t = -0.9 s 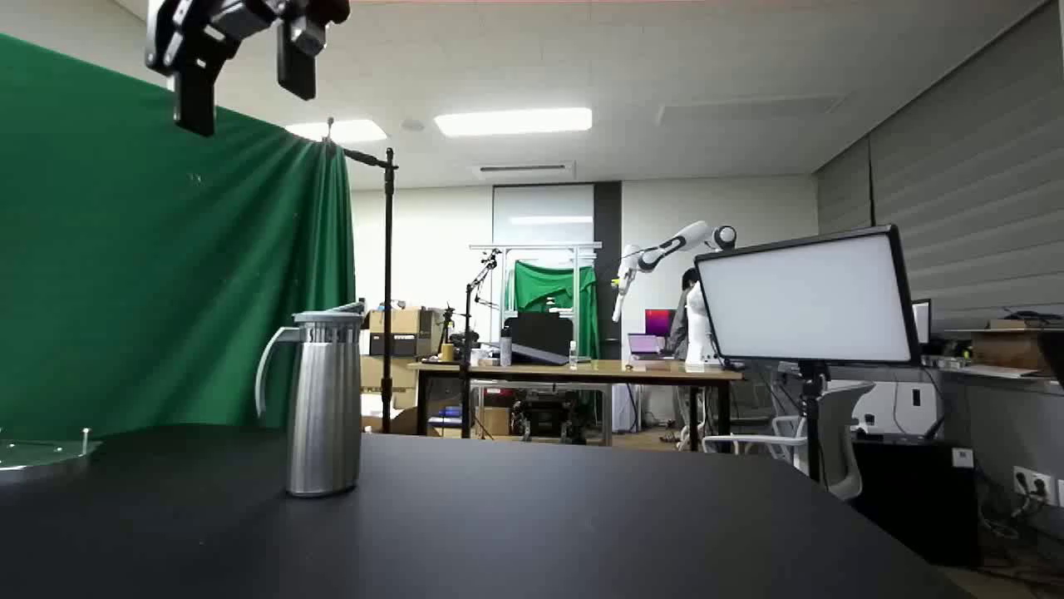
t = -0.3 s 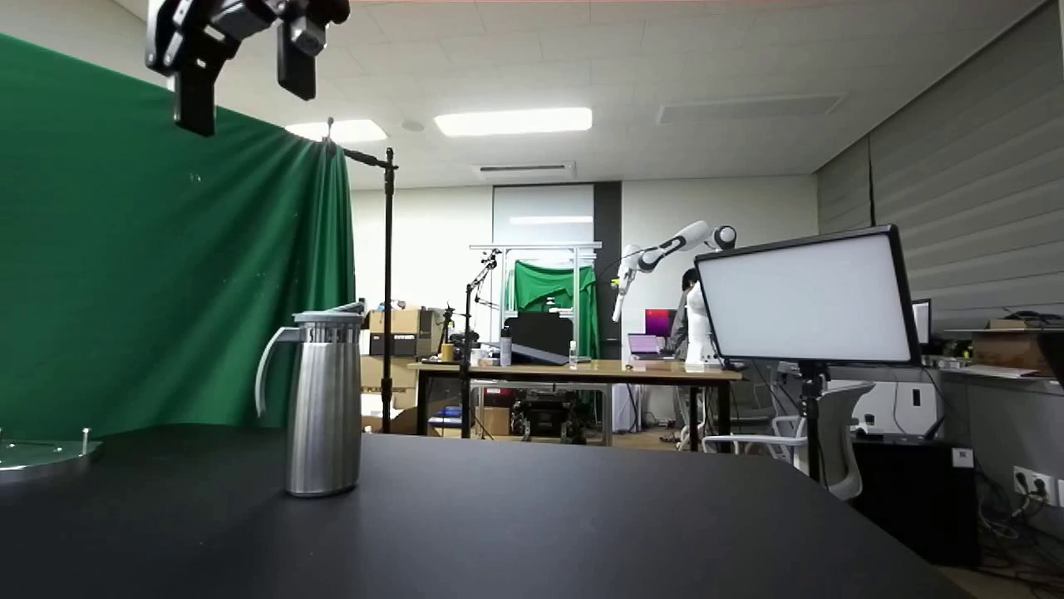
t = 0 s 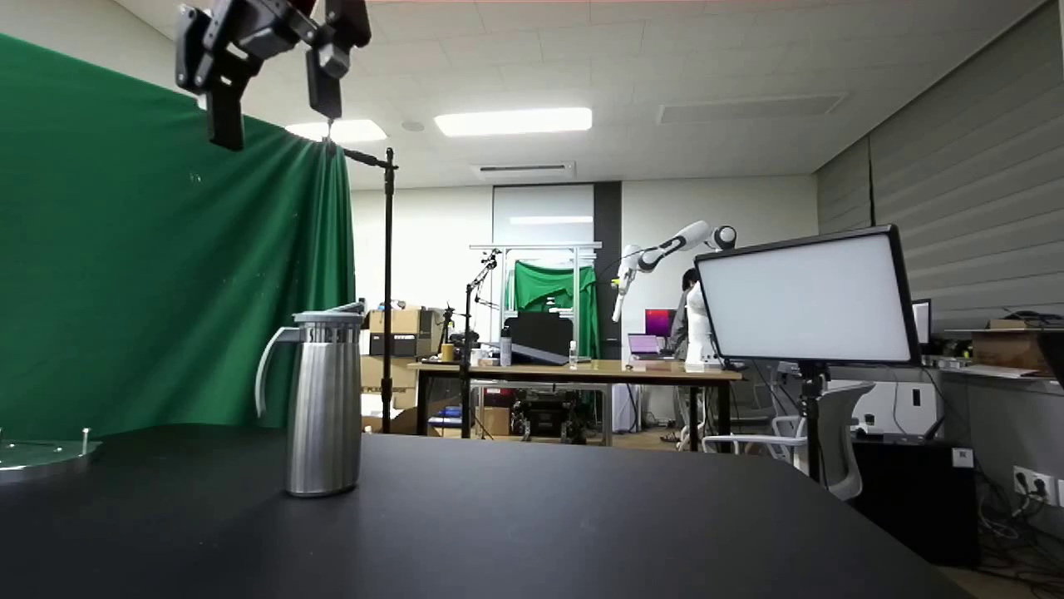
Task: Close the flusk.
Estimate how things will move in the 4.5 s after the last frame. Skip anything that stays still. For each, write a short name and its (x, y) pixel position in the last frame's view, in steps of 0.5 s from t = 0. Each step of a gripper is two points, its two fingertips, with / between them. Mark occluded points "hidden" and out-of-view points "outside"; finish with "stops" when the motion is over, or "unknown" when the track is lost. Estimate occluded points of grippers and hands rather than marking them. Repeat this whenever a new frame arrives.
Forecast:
black robot gripper: (228, 146)/(326, 116) (321, 202)/(398, 184) (346, 236)/(381, 230) (356, 245)/(377, 240) (360, 257)/(367, 255) (351, 283)/(355, 283) (354, 302)/(357, 302) (357, 310)/(360, 310) (359, 297)/(364, 295) (348, 262)/(376, 256)

